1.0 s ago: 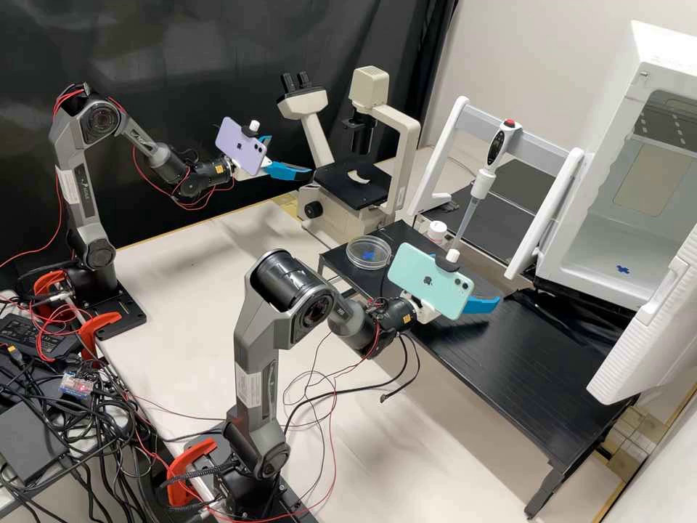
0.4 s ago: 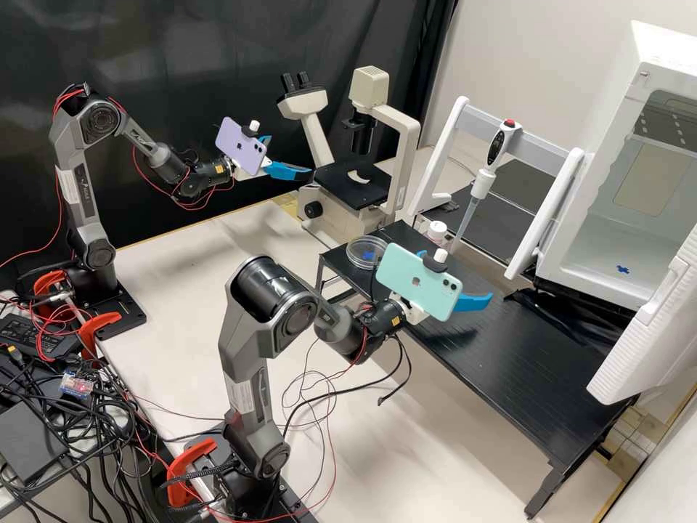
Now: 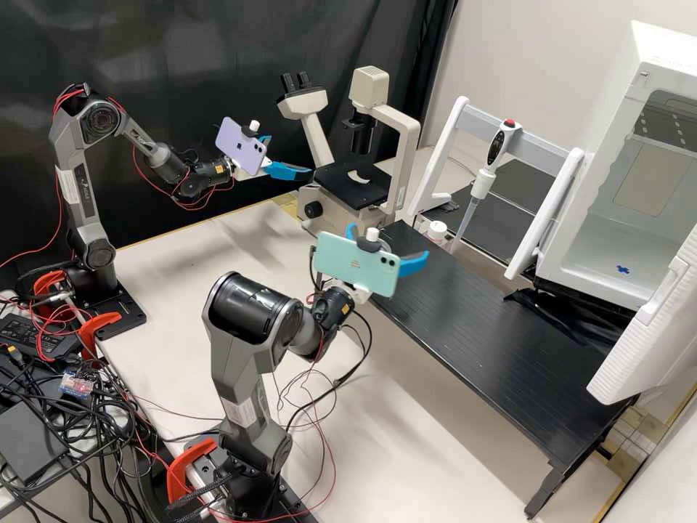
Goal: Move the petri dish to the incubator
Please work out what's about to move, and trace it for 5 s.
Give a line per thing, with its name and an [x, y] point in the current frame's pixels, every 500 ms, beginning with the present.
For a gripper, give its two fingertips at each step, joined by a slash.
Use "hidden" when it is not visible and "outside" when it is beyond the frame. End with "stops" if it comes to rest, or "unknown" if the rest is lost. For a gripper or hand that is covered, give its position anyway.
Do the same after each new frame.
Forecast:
clear petri dish: [368, 253] [368, 253] [368, 253] [368, 253] [368, 253] [372, 251] [393, 260] [479, 288] [571, 305] [617, 282] [633, 272]
robot's right gripper: [420, 256]/[357, 231] [394, 257]/[332, 239] [401, 265]/[341, 243] [392, 262]/[354, 247] [394, 265]/[356, 251] [397, 265]/[358, 251] [413, 267]/[373, 252] [502, 304]/[463, 275] [594, 325]/[556, 288] [649, 298]/[608, 262] [661, 289]/[621, 258]

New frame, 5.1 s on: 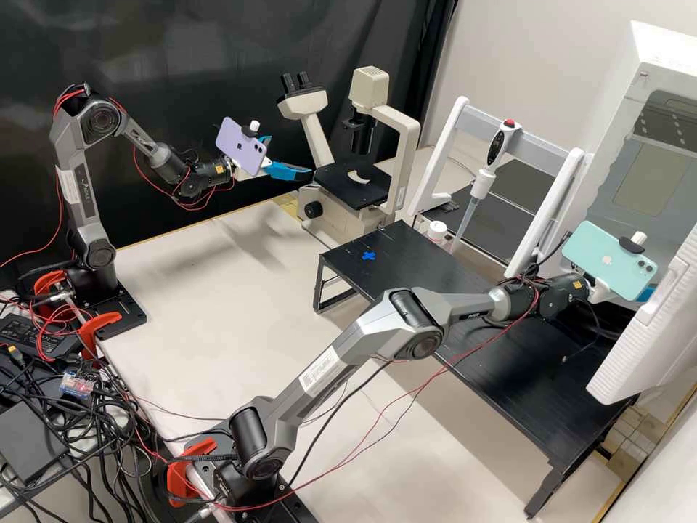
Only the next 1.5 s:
robot's right gripper: [663, 288]/[622, 257] [666, 291]/[602, 248] [657, 296]/[594, 251] [644, 312]/[581, 260]

